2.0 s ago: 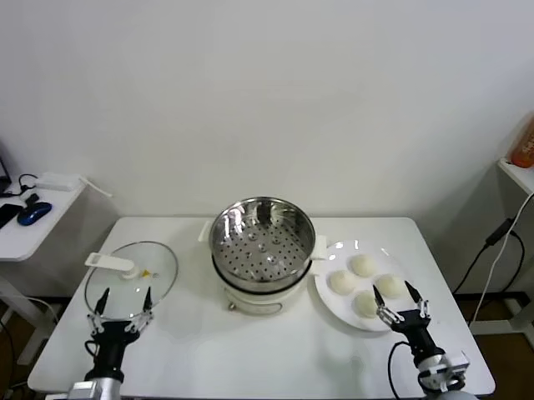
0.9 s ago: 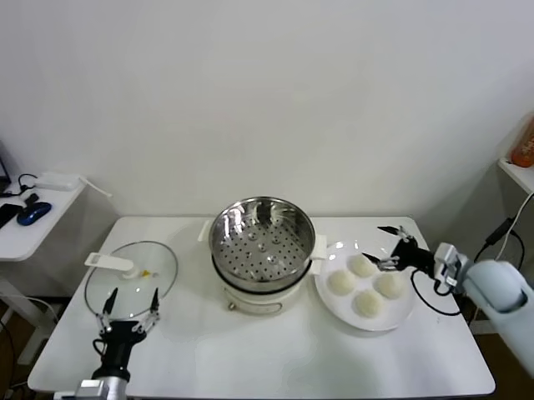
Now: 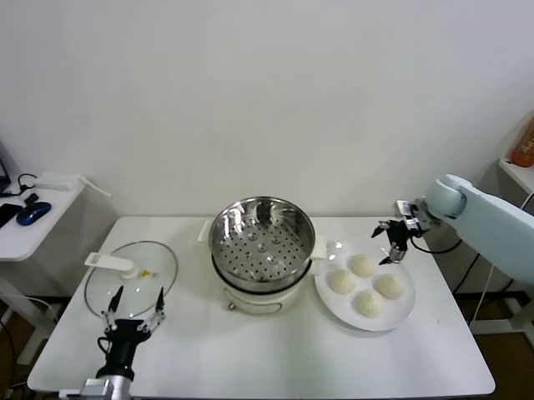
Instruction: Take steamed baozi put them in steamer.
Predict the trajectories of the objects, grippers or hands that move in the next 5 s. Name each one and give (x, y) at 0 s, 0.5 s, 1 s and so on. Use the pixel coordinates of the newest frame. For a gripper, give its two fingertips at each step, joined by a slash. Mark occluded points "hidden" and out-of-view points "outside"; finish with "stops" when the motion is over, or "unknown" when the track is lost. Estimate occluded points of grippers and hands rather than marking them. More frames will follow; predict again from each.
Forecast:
white steamed baozi: (363, 265) (363, 265) (363, 265) (363, 263) (364, 261) (364, 245) (347, 213) (306, 195) (273, 206) (268, 219) (264, 221)
robot's left gripper: (121, 284)/(160, 285) (117, 284)/(156, 285) (113, 288)/(153, 287) (112, 289)/(152, 288) (110, 290)/(150, 288) (109, 291)/(149, 289) (107, 295)/(147, 293) (103, 292)/(144, 290) (98, 292)/(140, 290) (96, 295)/(137, 293) (97, 297)/(138, 294)
robot's right gripper: (374, 237)/(380, 263) (368, 245)/(376, 270) (363, 252)/(371, 277) (362, 253)/(368, 275) (361, 251)/(367, 272) (359, 236)/(370, 256) (340, 198)/(357, 218) (290, 186)/(312, 202) (259, 202)/(283, 210) (257, 216)/(281, 220) (250, 223)/(275, 227)

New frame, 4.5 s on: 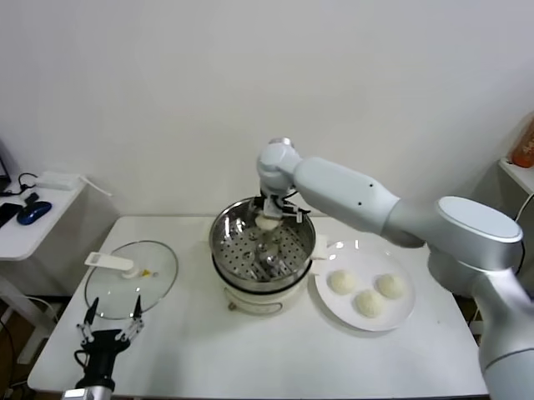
white steamed baozi: (342, 282) (342, 282) (342, 282) (342, 282) (342, 282) (342, 282) (342, 282) (342, 282) (342, 282) (342, 282) (348, 266)
robot's right gripper: (257, 216)/(281, 220) (250, 223)/(275, 227) (248, 220)/(276, 224) (263, 207)/(292, 215) (318, 205)/(337, 231) (355, 236)/(364, 264) (352, 257)/(357, 284) (344, 266)/(349, 293) (342, 268)/(346, 293) (343, 271)/(346, 293) (347, 257)/(351, 280)

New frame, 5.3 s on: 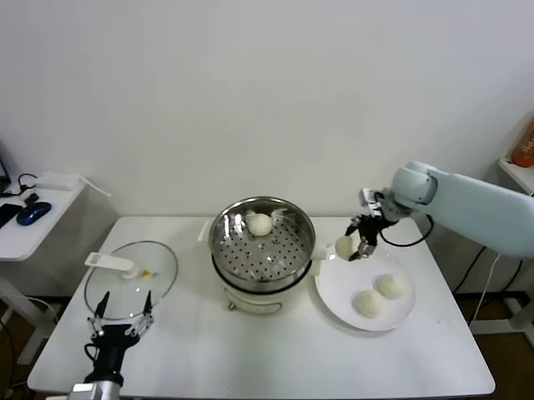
white steamed baozi: (347, 247) (325, 217) (273, 218) (255, 230) (236, 243) (233, 246) stops
robot's right gripper: (347, 236)/(351, 259) (324, 205)/(327, 230) (275, 206)/(278, 231) (242, 220)/(244, 243) (232, 231)/(235, 254) (234, 233)/(236, 256) (235, 230)/(239, 256) (254, 219)/(261, 246) (324, 218)/(335, 246) (372, 251)/(383, 280) (377, 281)/(388, 310)

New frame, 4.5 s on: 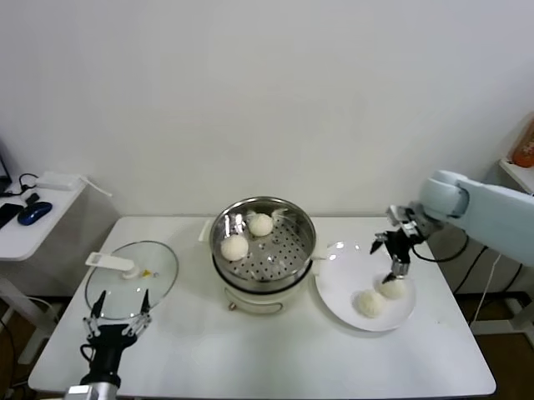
white steamed baozi: (369, 303) (369, 303) (369, 303) (369, 303) (371, 297) (364, 274) (340, 253) (312, 257) (284, 260) (267, 263) (266, 265)
robot's right gripper: (372, 251)/(383, 280) (377, 281)/(388, 310) (367, 288)/(377, 316) (366, 290)/(376, 316) (367, 291)/(375, 313) (362, 270)/(376, 293) (328, 234)/(351, 252) (282, 226)/(310, 234) (258, 246)/(286, 246) (254, 264)/(282, 259) (255, 272)/(282, 266)

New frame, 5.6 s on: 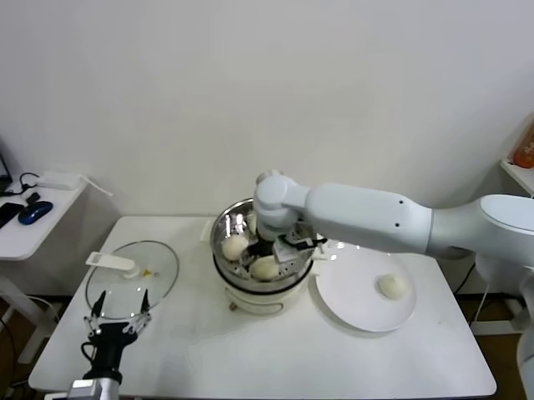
white steamed baozi: (390, 286) (390, 286) (390, 286) (390, 286) (390, 286) (390, 286) (390, 286) (391, 283) (384, 267) (365, 238) (322, 207)
robot's left gripper: (103, 289)/(145, 287) (105, 287)/(146, 286) (108, 285)/(149, 284) (110, 285)/(151, 284) (109, 288)/(150, 287) (111, 290)/(151, 288) (112, 288)/(152, 287) (112, 289)/(152, 287) (112, 288)/(152, 286) (115, 286)/(155, 284) (116, 283)/(156, 282)
robot's right gripper: (249, 270)/(281, 263) (267, 231)/(301, 233) (326, 205)/(349, 230) (378, 225)/(388, 254) (396, 256)/(404, 284) (395, 270)/(402, 297) (389, 271)/(396, 298) (389, 273)/(395, 297) (391, 272)/(396, 293) (369, 236)/(374, 258) (330, 197)/(335, 219)

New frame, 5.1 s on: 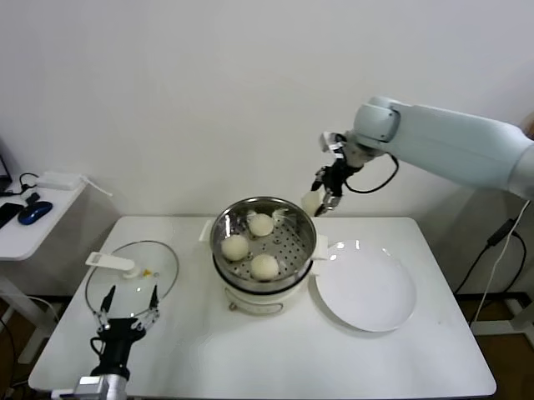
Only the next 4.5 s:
white steamed baozi: (313, 203) (289, 218) (286, 233) (289, 238) stops
robot's left gripper: (115, 283)/(155, 283) (109, 284)/(150, 283) (110, 287)/(151, 286) (110, 289)/(150, 288) (110, 289)/(150, 288) (110, 289)/(150, 288) (111, 288)/(152, 287) (114, 289)/(155, 288) (121, 291)/(162, 291) (118, 294)/(159, 293)
robot's right gripper: (321, 194)/(325, 216) (285, 204)/(290, 226) (286, 221)/(290, 242) (288, 228)/(292, 249) (291, 229)/(295, 250) (289, 223)/(295, 249) (291, 215)/(296, 241) (299, 207)/(299, 236) (320, 177)/(304, 205) (359, 187)/(329, 204)

